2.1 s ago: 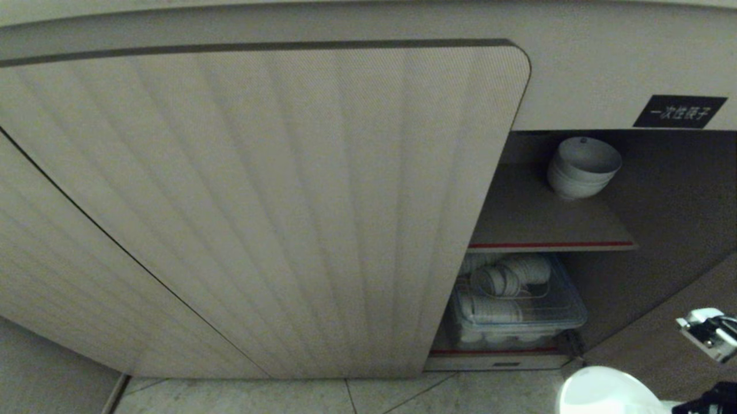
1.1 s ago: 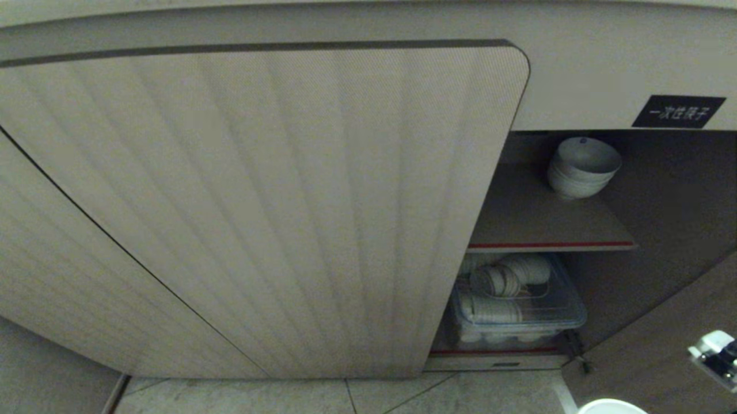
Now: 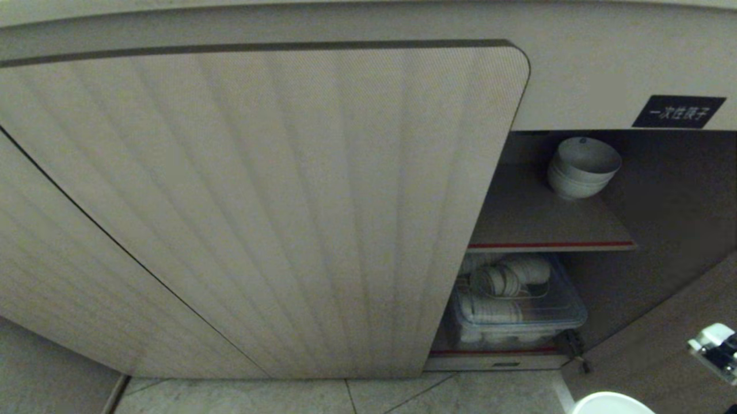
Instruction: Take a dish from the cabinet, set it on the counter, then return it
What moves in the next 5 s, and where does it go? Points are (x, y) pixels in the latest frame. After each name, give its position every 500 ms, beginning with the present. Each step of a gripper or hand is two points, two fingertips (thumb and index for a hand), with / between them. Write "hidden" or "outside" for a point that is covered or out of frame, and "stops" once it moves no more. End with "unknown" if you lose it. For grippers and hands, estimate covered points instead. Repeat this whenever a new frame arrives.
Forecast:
human hand: outside outside outside outside outside outside outside (736, 277)/(729, 259) (736, 288)/(716, 269) (729, 299)/(700, 282) (720, 307)/(690, 290)

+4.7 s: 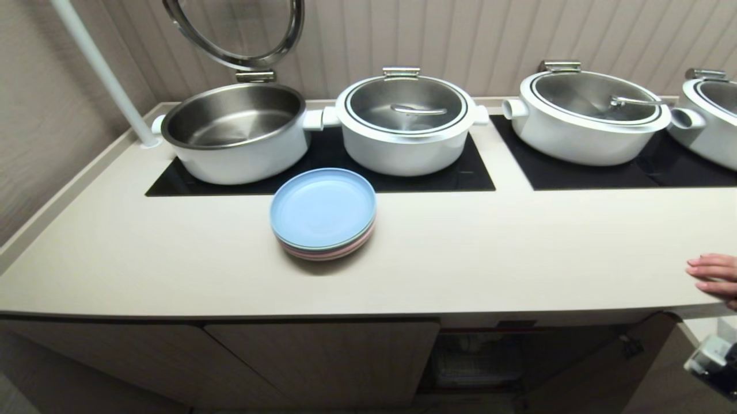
white bowl: hidden hidden hidden (610, 413) (609, 413) (607, 413) (607, 413) (601, 412) (579, 398) (551, 348) (536, 295)
human hand: (726, 302)/(696, 285) (717, 310)/(687, 292) (710, 315)/(680, 298) (704, 318)/(676, 300) (702, 320)/(673, 302) stops
robot's right gripper: outside outside outside outside outside outside outside outside (598, 400)/(603, 398) (566, 333)/(571, 332) (556, 288)/(561, 288)

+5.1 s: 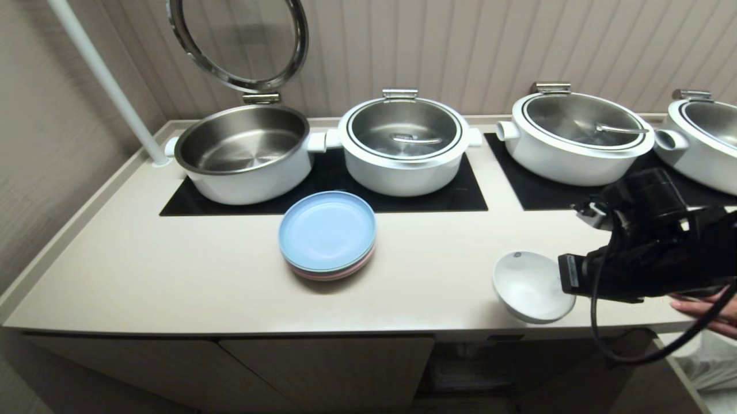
white bowl: (534, 287) (517, 275) (512, 276) stops
robot's right gripper: (553, 285)/(558, 286) (537, 280)/(542, 282) (533, 281)/(538, 283) (532, 284)/(537, 286) (531, 283)/(536, 285) (531, 283)/(536, 285) (531, 282)/(536, 284) (520, 278)/(549, 289) (514, 274)/(558, 290) (513, 265)/(563, 282) (517, 252)/(564, 263)

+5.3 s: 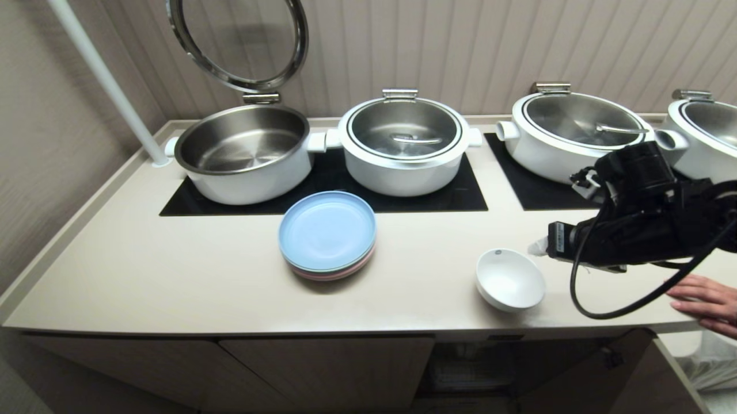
robot's right gripper: (531, 251)/(560, 257) (563, 230)/(565, 230) (613, 261)/(615, 261) (698, 346)/(701, 346) outside outside outside outside outside outside outside

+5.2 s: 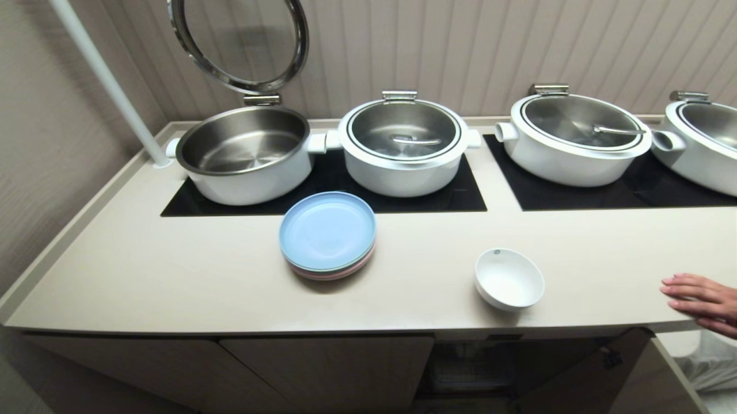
robot's right gripper: outside outside (618, 210)/(620, 210) (573, 207)/(575, 207) (564, 252)/(566, 251) (553, 262)/(555, 261) (542, 261)/(560, 258) (525, 259)/(560, 251) (518, 267)/(560, 256) (507, 271)/(550, 257) (505, 275)/(549, 262)

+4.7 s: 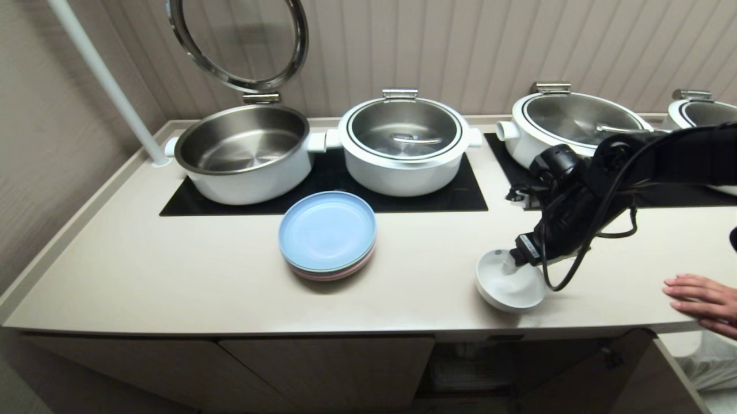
white bowl: (510, 281) (510, 281) (510, 281) (510, 281) (507, 278) (501, 273) (499, 271) (509, 279) (526, 288) (553, 311) (578, 338)
robot's right gripper: (506, 273)/(549, 260) (503, 273)/(546, 260) (501, 275)/(544, 262) (501, 276)/(544, 263) (511, 271)/(529, 268) (517, 269)/(521, 268) (518, 270)/(523, 269) (528, 273)/(531, 272) (547, 282)/(551, 281) (572, 300)/(576, 300) (622, 358)/(627, 357)

